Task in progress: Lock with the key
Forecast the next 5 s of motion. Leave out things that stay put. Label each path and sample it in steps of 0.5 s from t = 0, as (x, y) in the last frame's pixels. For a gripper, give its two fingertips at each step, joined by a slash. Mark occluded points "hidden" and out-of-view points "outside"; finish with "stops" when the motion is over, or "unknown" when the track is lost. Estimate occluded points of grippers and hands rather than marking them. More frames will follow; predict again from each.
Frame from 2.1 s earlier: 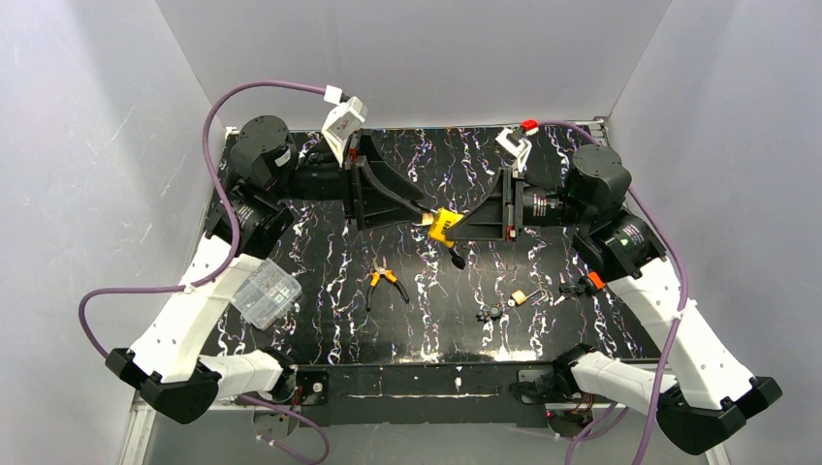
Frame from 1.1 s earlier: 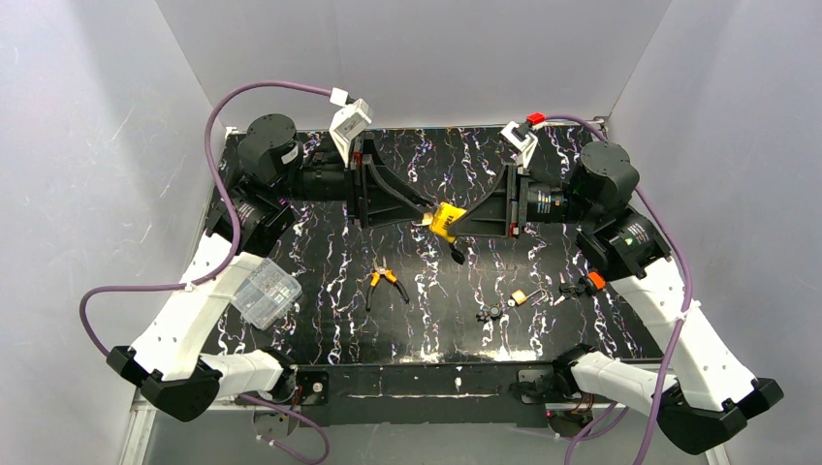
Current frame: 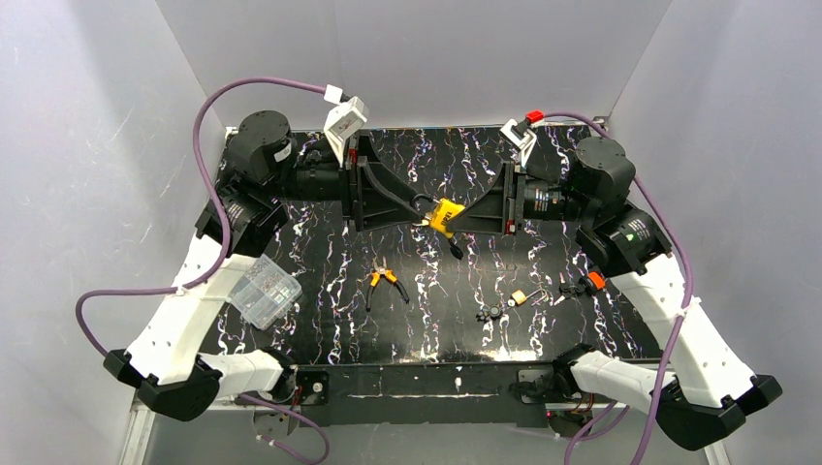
yellow padlock with key: (443, 216) (445, 216) (450, 217) (452, 216) (449, 212) (442, 203) (440, 198) stops
robot's left gripper: (420, 197)/(421, 214) (425, 202)/(425, 203) (432, 204)/(432, 206) (434, 205)/(435, 207) (435, 201)/(436, 203) (430, 190)/(432, 192) (425, 187)/(426, 189) (428, 184)/(429, 185) (426, 176)/(427, 178) (429, 181)/(431, 182) (431, 189)/(433, 191)
robot's right gripper: (447, 223)/(447, 222) (447, 225)/(448, 224) (454, 225)/(455, 222) (453, 225)/(454, 221) (450, 221)/(451, 216) (443, 213)/(443, 208) (439, 207)/(439, 203) (441, 203)/(442, 198) (437, 198)/(436, 195) (436, 202)/(436, 198) (433, 207)/(435, 203)

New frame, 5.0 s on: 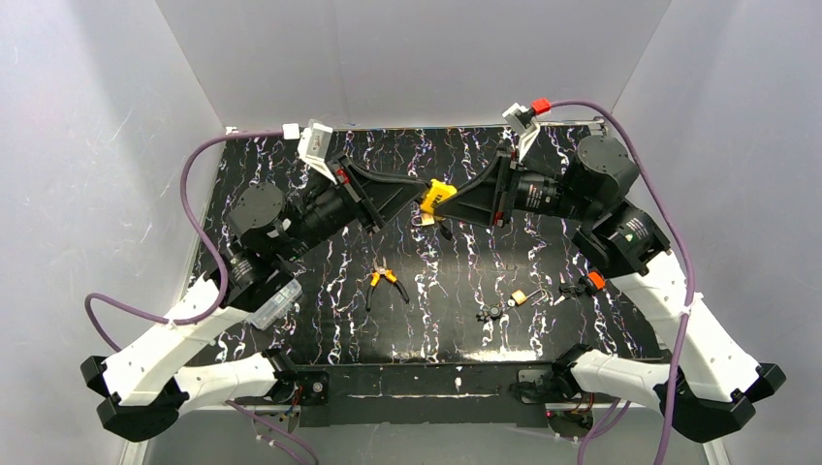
yellow padlock with key: (437, 197) (438, 206) (440, 214) (443, 219) (445, 222) (447, 227) (450, 234) (443, 217) (444, 235) (441, 240) (441, 230)
robot's left gripper: (431, 189)/(433, 191) (427, 203)/(429, 205) (429, 210)/(433, 212) (433, 216)/(437, 218) (436, 217)/(440, 219) (441, 225)/(444, 228) (442, 232)/(446, 235) (437, 219)/(440, 221) (433, 227)/(436, 228) (430, 236)/(432, 237) (431, 220)/(433, 221)
robot's right gripper: (433, 207)/(435, 203) (434, 216)/(437, 211) (437, 222)/(442, 216) (440, 229)/(446, 223) (441, 229)/(447, 223) (443, 236)/(450, 230) (444, 243)/(450, 237) (440, 226)/(445, 223) (454, 199)/(456, 185) (475, 207)/(471, 193) (475, 220)/(471, 208)

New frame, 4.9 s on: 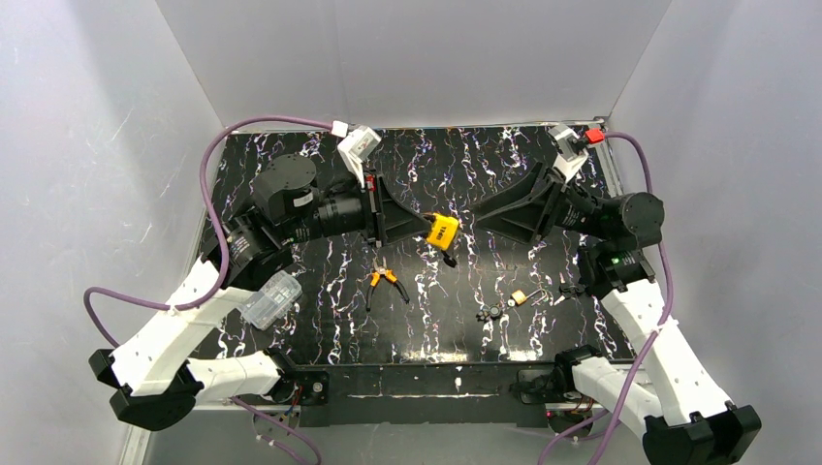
yellow padlock with key: (441, 231) (445, 226) (448, 222) (444, 218) (435, 206) (462, 223) (484, 230) stops
robot's left gripper: (430, 222)/(432, 224) (435, 215)/(437, 216) (437, 212)/(439, 214) (430, 209)/(432, 210) (414, 194)/(417, 195) (457, 211)/(460, 211) (481, 225)/(483, 224) (478, 226)/(484, 224) (467, 228)/(490, 219) (463, 211)/(492, 204) (450, 204)/(478, 194)
robot's right gripper: (476, 218)/(472, 206) (464, 227)/(461, 218) (462, 223)/(462, 223) (460, 221)/(460, 221) (470, 218)/(470, 218) (495, 211)/(495, 211) (504, 223)/(504, 223) (504, 228)/(504, 228) (500, 231)/(505, 234) (500, 220)/(517, 231) (516, 258)/(530, 267)

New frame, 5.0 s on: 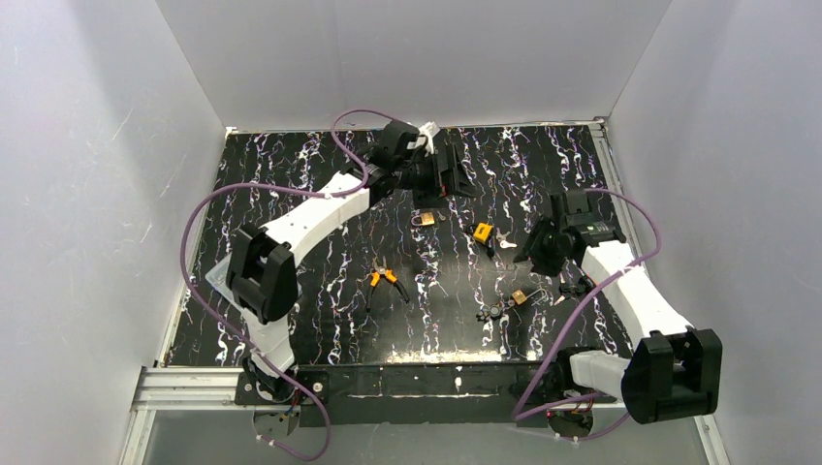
long-shackle brass padlock with keys: (520, 297) (520, 297) (520, 297) (519, 297) (492, 269) (476, 255) (468, 255) (461, 253) (454, 251) (454, 234) (458, 198)
robot's left gripper: (449, 205)/(478, 195) (435, 225)/(464, 215) (431, 226)/(461, 217) (430, 226)/(460, 218) (424, 229)/(453, 222) (438, 210)/(458, 216) (455, 211)/(454, 218) (451, 209)/(440, 221) (448, 218)/(443, 223) (444, 224)/(443, 225) (455, 195)/(455, 195)
robot's right gripper: (516, 259)/(530, 268) (517, 286)/(531, 296) (514, 291)/(525, 301) (514, 296)/(523, 302) (501, 276)/(507, 279) (465, 250)/(467, 250) (472, 264)/(470, 261) (461, 263)/(458, 260) (455, 258)/(452, 255) (454, 256)/(451, 253) (452, 220)/(454, 206)

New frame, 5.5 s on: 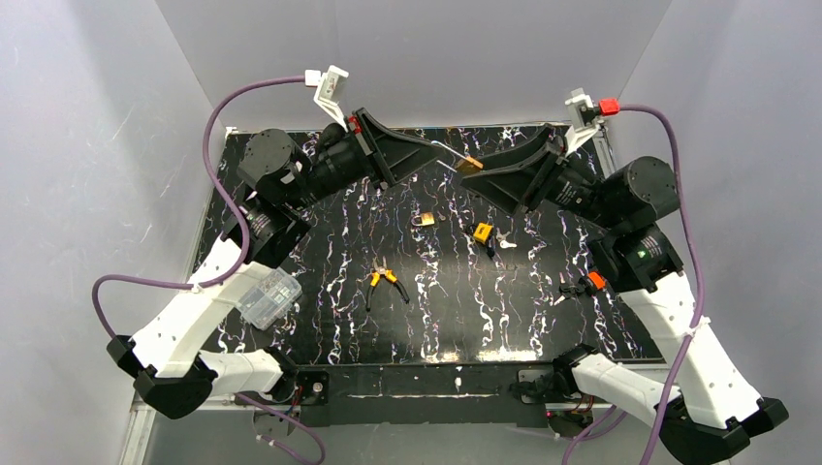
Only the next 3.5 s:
long-shackle brass padlock with keys: (462, 162) (466, 160) (466, 159) (464, 165) (453, 186) (449, 200) (449, 212) (448, 220)
robot's left gripper: (444, 146)/(445, 147) (450, 144)/(451, 144) (449, 143)/(450, 143) (448, 143)/(449, 143) (424, 171)/(433, 179) (416, 199)/(424, 214) (418, 204)/(424, 219) (426, 212)/(426, 214)
robot's right gripper: (462, 176)/(467, 162) (468, 166)/(471, 158) (468, 166)/(471, 158) (470, 165)/(470, 164) (463, 183)/(463, 183) (456, 211)/(456, 211) (457, 218)/(457, 218) (457, 219)/(457, 219)

